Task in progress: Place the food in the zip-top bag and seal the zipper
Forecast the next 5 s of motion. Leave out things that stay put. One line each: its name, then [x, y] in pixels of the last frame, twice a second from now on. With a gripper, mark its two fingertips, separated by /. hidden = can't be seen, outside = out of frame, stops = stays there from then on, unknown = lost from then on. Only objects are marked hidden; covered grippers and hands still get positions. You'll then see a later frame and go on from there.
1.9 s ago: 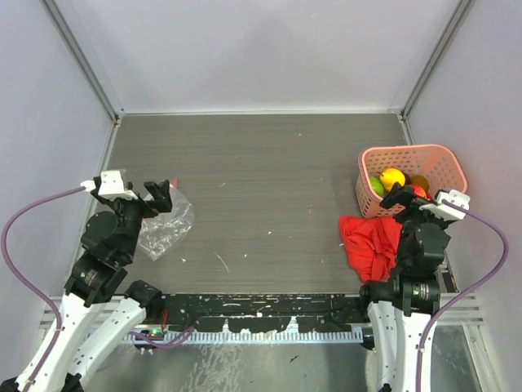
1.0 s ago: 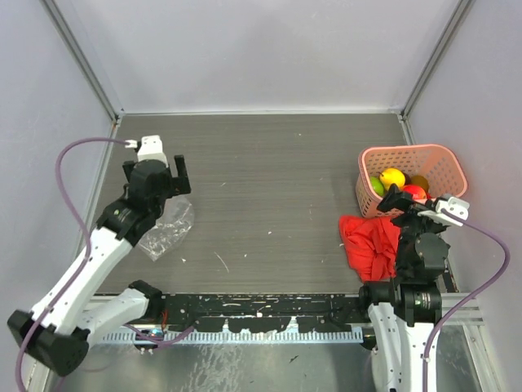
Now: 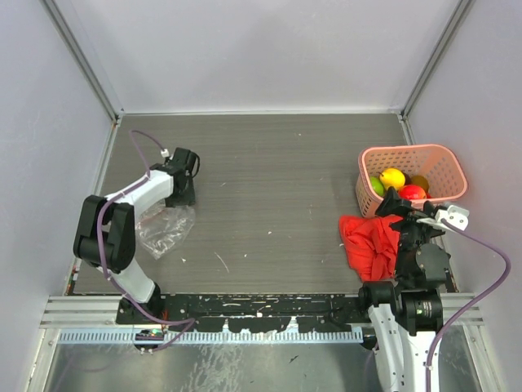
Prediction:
clear zip-top bag with orange zipper: [165, 220] [185, 206] [205, 193] [232, 176] [242, 172] [246, 170] [249, 171] [251, 173] [250, 174] [245, 174] [251, 176]
robot's left gripper: [176, 206]/[187, 204] [188, 195]/[189, 195] [215, 190]/[215, 190] [229, 186]/[230, 186] [236, 180]/[236, 181] [239, 179]/[239, 179] [240, 181]/[240, 181] [243, 185]/[244, 185] [240, 192]/[240, 192] [225, 197]/[225, 197] [216, 202]/[222, 210]
robot's right gripper: [392, 186]/[425, 199] [386, 185]/[419, 197] [349, 180]/[379, 184] [329, 172]/[348, 178] [308, 170]/[319, 179] [275, 174]/[285, 183] [267, 161]/[275, 170] [256, 164]/[261, 171] [260, 167]/[260, 167] [272, 165]/[272, 165] [276, 167]/[276, 167]

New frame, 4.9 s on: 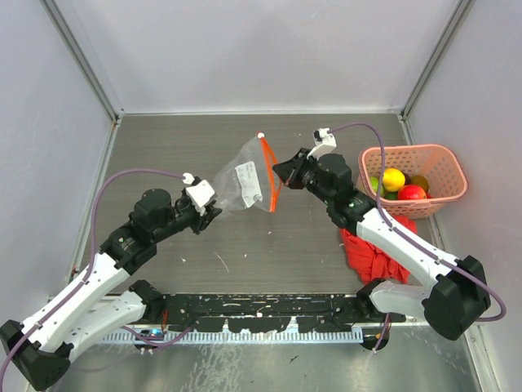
clear zip-top bag with orange zipper: [248, 176] [271, 175] [261, 184] [249, 193] [243, 193] [235, 190] [228, 191] [222, 192] [223, 188] [224, 191] [222, 193]
robot's left gripper: [217, 203]/[222, 209] [215, 188]/[231, 199] [224, 187]/[243, 185] [230, 186]/[247, 182] [225, 197]/[234, 196] [210, 189]/[210, 189] [205, 182]/[206, 182] [205, 186]/[205, 186] [201, 183]/[201, 183] [213, 188]/[214, 188] [215, 188]/[216, 188]
robot's right gripper: [275, 167]/[276, 167] [272, 163]/[272, 163] [266, 172]/[266, 172] [252, 181]/[252, 181] [253, 180]/[253, 180] [262, 179]/[262, 179] [248, 182]/[253, 181] [230, 178]/[241, 176] [250, 183]/[256, 183] [247, 184]/[253, 184] [242, 181]/[257, 179]

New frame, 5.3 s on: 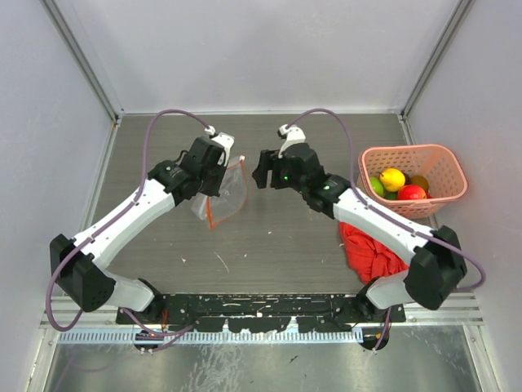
yellow fruit: [392, 179] hidden [393, 180] [393, 182] [395, 186] [397, 186] [399, 181] [401, 163] [380, 147] [317, 156] [288, 167]
red fruit: [412, 195] [412, 195] hidden [412, 197] hidden hidden hidden hidden hidden [423, 198] [423, 198]
robot's left gripper: [215, 185]/[216, 185] [213, 184]/[213, 184] [212, 185]/[212, 185] [212, 187]/[212, 187] [213, 189]/[213, 189] [213, 190]/[214, 190] [214, 190]/[214, 191] [215, 192]/[215, 192] [220, 188]/[220, 188] [224, 185]/[225, 185] [234, 186]/[234, 186]
robot's right gripper: [255, 174]/[276, 171] [325, 158]/[354, 159] [386, 164]/[415, 174] [385, 170]/[409, 186] [385, 181]/[400, 196] [389, 180]/[400, 190] [390, 180]/[402, 189] [392, 173]/[405, 181] [368, 160]/[382, 164] [307, 172]/[319, 169] [261, 191]/[270, 185]

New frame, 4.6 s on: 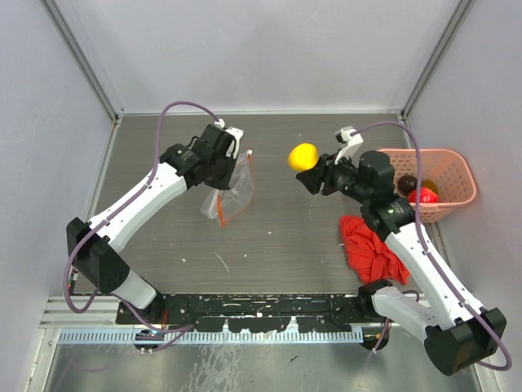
clear zip-top bag with orange zipper: [230, 190] [231, 192] [232, 194] [233, 195] [236, 196] [239, 196] [250, 194] [261, 193] [251, 180] [241, 174] [239, 181]
yellow fruit: [303, 158] [282, 171] [261, 185] [253, 187] [257, 181] [260, 175] [262, 186] [262, 197] [245, 189] [231, 186] [228, 192]
robot's left gripper: [227, 184]/[227, 185] [234, 186]/[235, 186] [237, 188]/[237, 188] [245, 193]/[245, 193] [253, 203]/[254, 203] [260, 203]/[260, 203] [265, 198]/[266, 198] [257, 194]/[257, 194] [232, 167]/[232, 167] [219, 171]/[219, 172] [213, 181]/[213, 181]
robot's right gripper: [297, 175]/[308, 171] [256, 195]/[265, 188] [253, 206]/[262, 201] [251, 207]/[259, 202] [249, 195]/[258, 192] [253, 193]/[263, 190] [261, 192]/[279, 189] [278, 191]/[288, 189] [277, 159]/[277, 158] [266, 168]/[266, 168] [268, 174]/[269, 174]

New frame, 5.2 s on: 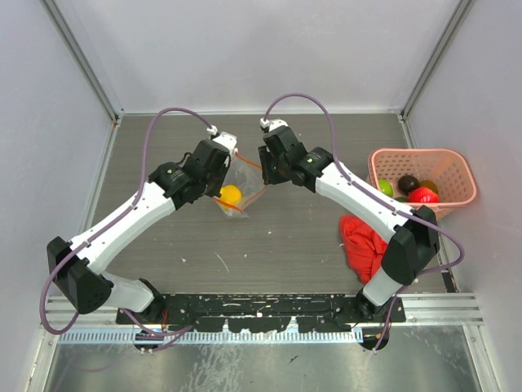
clear zip-top bag with orange zipper: [240, 185] [229, 190] [227, 194] [228, 195] [226, 194] [226, 194] [226, 194] [226, 194] [227, 194] [229, 196] [230, 197]
yellow fruit: [229, 196] [225, 198] [222, 201] stops
light green fruit: [383, 189] [383, 189] [383, 189] [383, 188] [381, 187] [381, 186] [380, 187] [383, 184] [381, 169] [322, 162] [269, 169]
robot's right gripper: [265, 177]/[273, 174] [312, 161]/[330, 161] [378, 162]/[400, 171] [379, 181]/[401, 194] [367, 185]/[389, 197] [364, 180]/[385, 193] [365, 183]/[384, 195] [376, 176]/[398, 189] [373, 162]/[398, 174] [319, 156]/[344, 160] [259, 170]/[281, 164]

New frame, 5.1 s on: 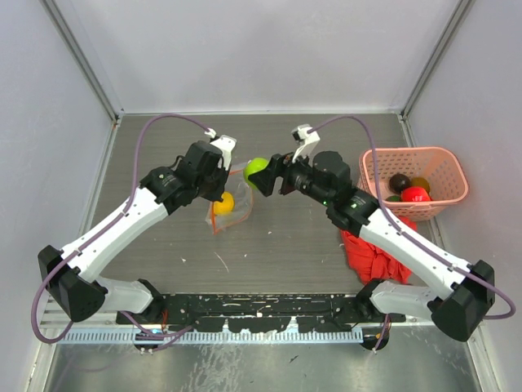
clear zip-top bag with orange zipper: [230, 198] [233, 200] [228, 203] [225, 204] [223, 204] [228, 204] [230, 203] [231, 201] [239, 187] [244, 180] [245, 179]
yellow fruit: [223, 203] [221, 206] [209, 211] [209, 209] [209, 208] [213, 210] [215, 210] [217, 209] [236, 196] [241, 189] [239, 187]
light green fruit: [258, 172] [242, 186] [241, 189] [234, 199] [229, 208] [234, 216] [236, 212] [238, 210] [253, 192] [260, 183] [262, 180]
robot's left gripper: [222, 189]/[223, 189] [225, 191]/[225, 191] [227, 192]/[228, 192] [224, 191]/[225, 191] [227, 192]/[227, 192] [229, 192]/[229, 192] [228, 191]/[229, 191] [228, 191]/[229, 191] [217, 176]/[217, 176] [218, 182]/[219, 182] [211, 172]/[212, 172]
robot's right gripper: [251, 176]/[271, 168] [236, 191]/[254, 183] [234, 192]/[252, 186] [229, 201]/[247, 193] [223, 212]/[241, 200] [225, 206]/[247, 194] [240, 199]/[262, 190] [252, 203]/[255, 201] [256, 170]/[256, 170] [261, 161]/[261, 161] [285, 165]/[285, 165]

